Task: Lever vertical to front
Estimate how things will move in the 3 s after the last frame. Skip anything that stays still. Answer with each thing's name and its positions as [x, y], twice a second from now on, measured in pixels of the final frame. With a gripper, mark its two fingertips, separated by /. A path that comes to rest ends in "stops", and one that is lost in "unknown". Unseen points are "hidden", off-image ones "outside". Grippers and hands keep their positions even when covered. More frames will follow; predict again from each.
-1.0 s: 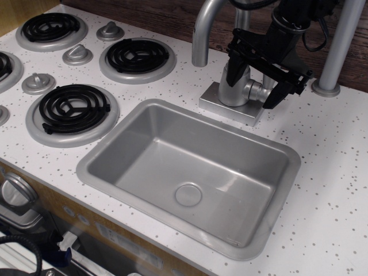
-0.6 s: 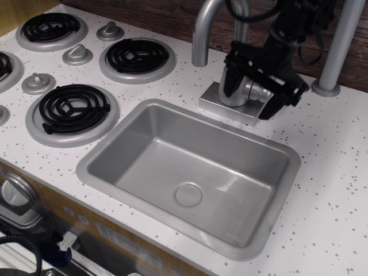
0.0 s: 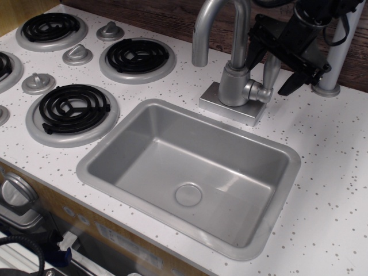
silver faucet lever: [269, 79] [269, 79] [269, 79] [264, 86] [259, 97] [257, 101] [256, 102]
black robot gripper: [248, 70]/[282, 94] [258, 62]/[288, 88] [258, 68]/[278, 84] [252, 82]/[270, 95] [243, 103]/[260, 114] [240, 110]/[258, 121] [222, 110]/[256, 130]

